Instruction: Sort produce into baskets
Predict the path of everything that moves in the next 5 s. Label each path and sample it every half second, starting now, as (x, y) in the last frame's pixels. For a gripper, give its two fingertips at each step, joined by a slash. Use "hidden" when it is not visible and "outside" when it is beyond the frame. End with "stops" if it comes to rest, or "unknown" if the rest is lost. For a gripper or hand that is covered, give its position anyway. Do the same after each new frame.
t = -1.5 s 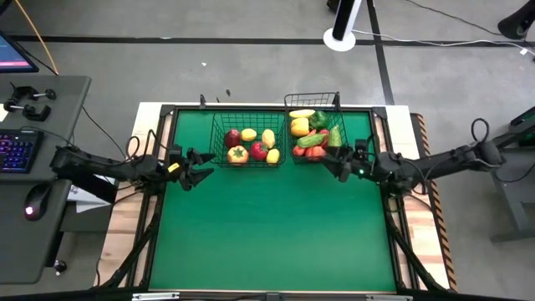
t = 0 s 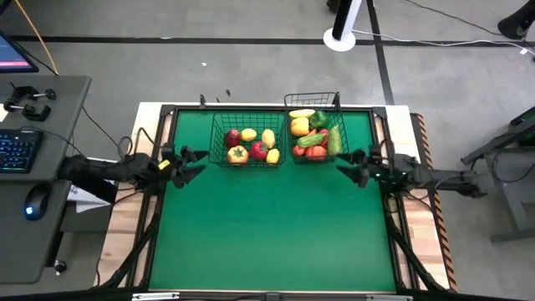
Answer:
robot's left gripper: (210, 155)/(207, 167) (205, 148)/(202, 160) (206, 149)/(202, 160) (209, 155)/(210, 175) (211, 163)/(209, 184) stops

